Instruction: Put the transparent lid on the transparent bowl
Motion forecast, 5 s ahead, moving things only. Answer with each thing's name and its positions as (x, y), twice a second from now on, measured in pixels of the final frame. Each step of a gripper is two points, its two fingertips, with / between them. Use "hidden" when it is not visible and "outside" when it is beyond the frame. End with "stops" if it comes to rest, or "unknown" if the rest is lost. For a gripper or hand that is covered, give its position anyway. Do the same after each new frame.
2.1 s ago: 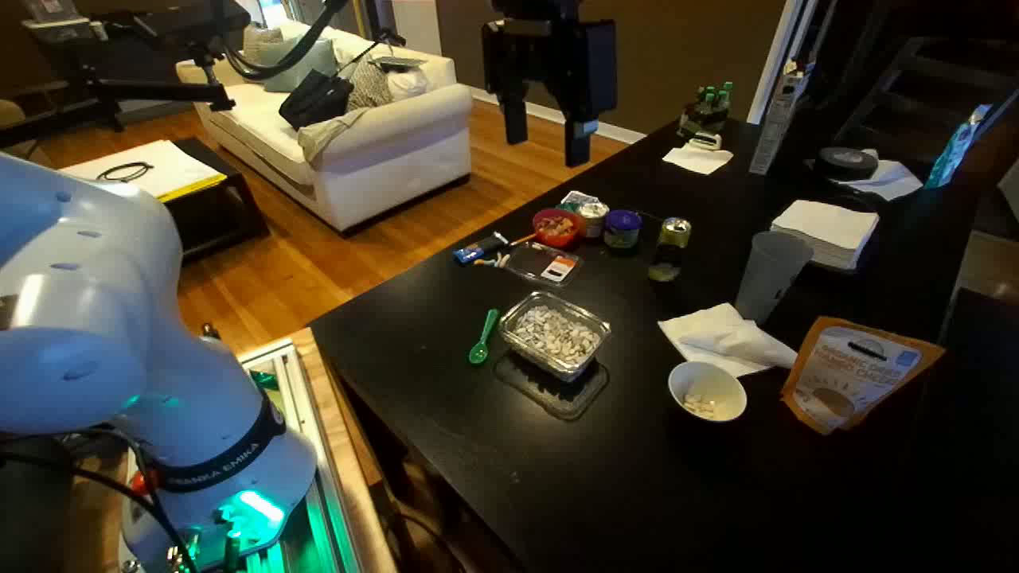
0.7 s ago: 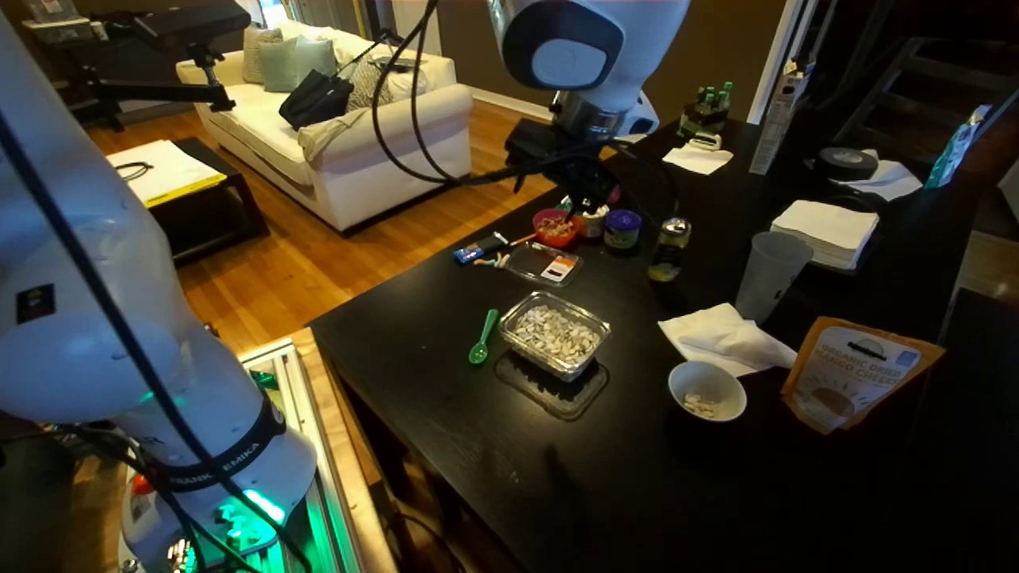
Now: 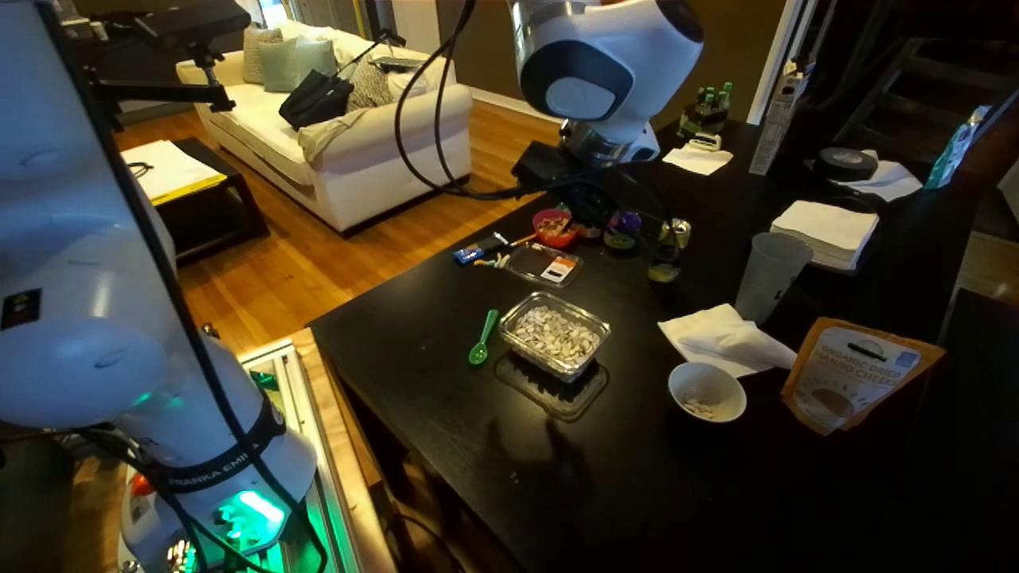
gripper: (563, 231)/(522, 201) (552, 257)/(519, 226) (557, 275)/(530, 242) (564, 287)/(539, 255) (569, 289)/(544, 258) (566, 302)/(542, 271) (559, 303)/(537, 272) (553, 296)/(531, 265) (549, 294)/(530, 267) (547, 292)/(533, 271) (546, 289)/(536, 274)

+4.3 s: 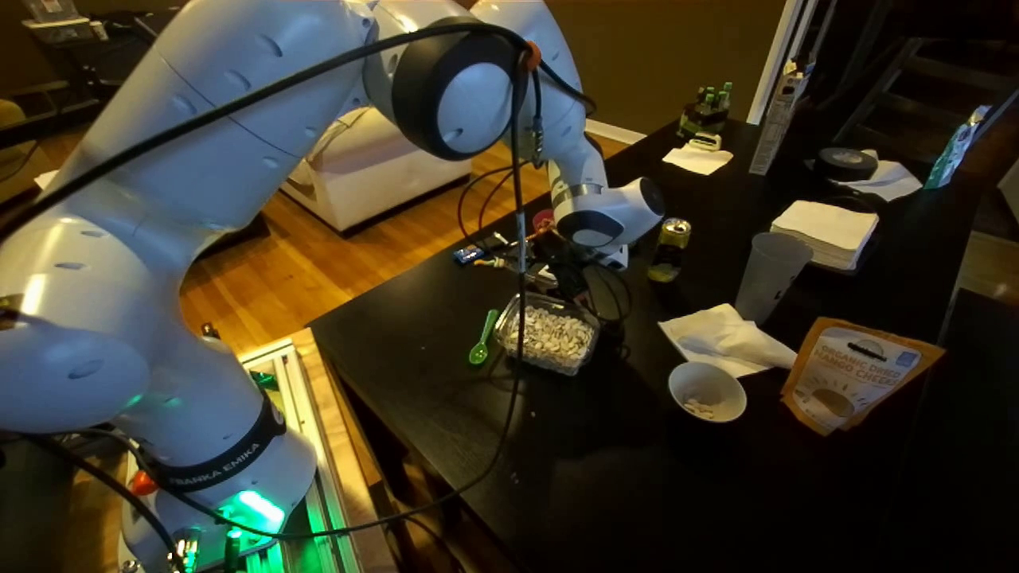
transparent lid with orange label: (527, 261) (525, 260) (523, 258) (521, 258) (522, 255) (529, 248) (528, 239) (520, 228) (515, 234) (516, 239) (522, 252)
gripper: (547, 293)/(532, 270) (546, 290)/(536, 274) (544, 285)/(540, 278) (543, 280)/(543, 280) (545, 269)/(545, 268) (553, 257)/(553, 257) (546, 234)/(545, 234) (539, 218)/(539, 218) (524, 240)/(524, 240) (523, 242)/(523, 242) (533, 241)/(533, 241)

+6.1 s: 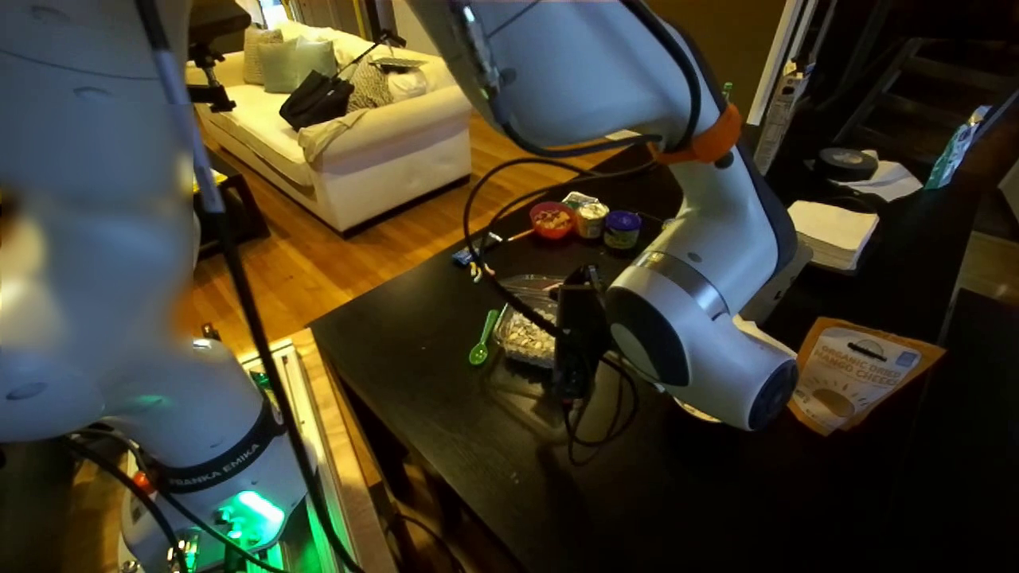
transparent lid with orange label: (535, 296) (539, 304) (544, 311) (548, 319) stops
gripper: (552, 297)/(552, 297) (556, 317)/(556, 316) (556, 325)/(556, 324) (558, 330)/(558, 330) (561, 337)/(562, 333) (564, 355)/(571, 324) (578, 368)/(582, 317) (574, 352)/(568, 302) (588, 352)/(584, 304) (573, 324)/(574, 280) (567, 332)/(569, 289)

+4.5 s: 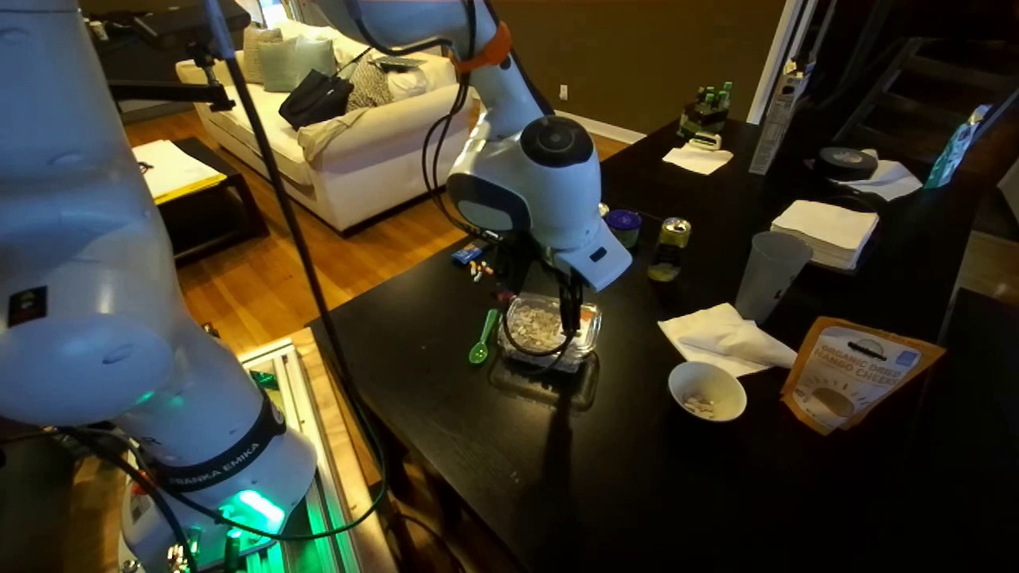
gripper: (573, 324)/(574, 280) (567, 332)/(568, 290) (564, 339)/(570, 299) (573, 338)/(580, 300) (577, 326)/(583, 291) (579, 328)/(587, 295) (575, 334)/(584, 302) (574, 340)/(584, 308) stops

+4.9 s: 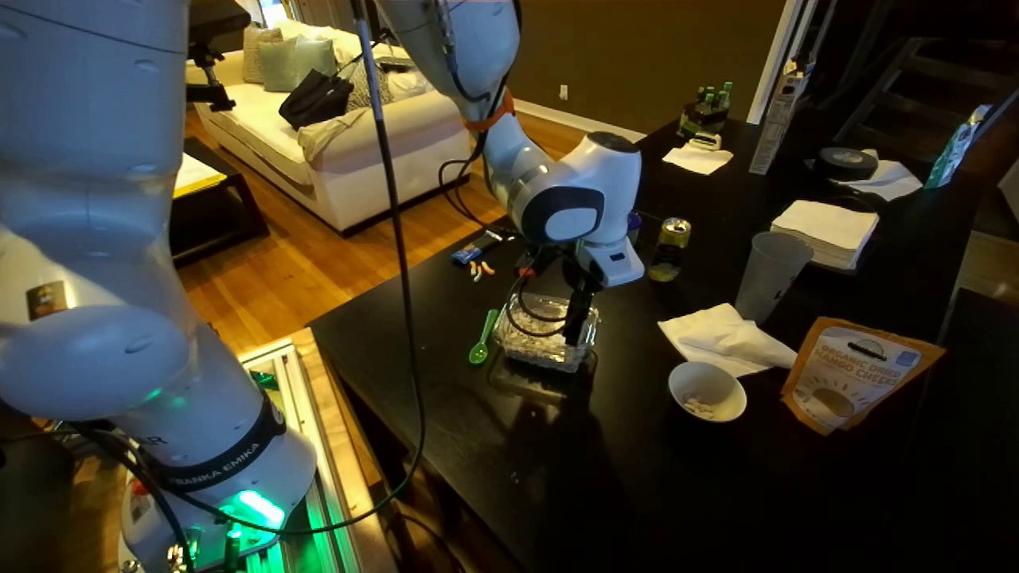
gripper: (572, 344)/(582, 313) (570, 348)/(582, 317) (568, 359)/(580, 328) (570, 357)/(581, 327) (568, 346)/(579, 315) (555, 336)/(564, 305) (533, 328)/(541, 298) (528, 329)/(535, 299) (528, 337)/(535, 306) stops

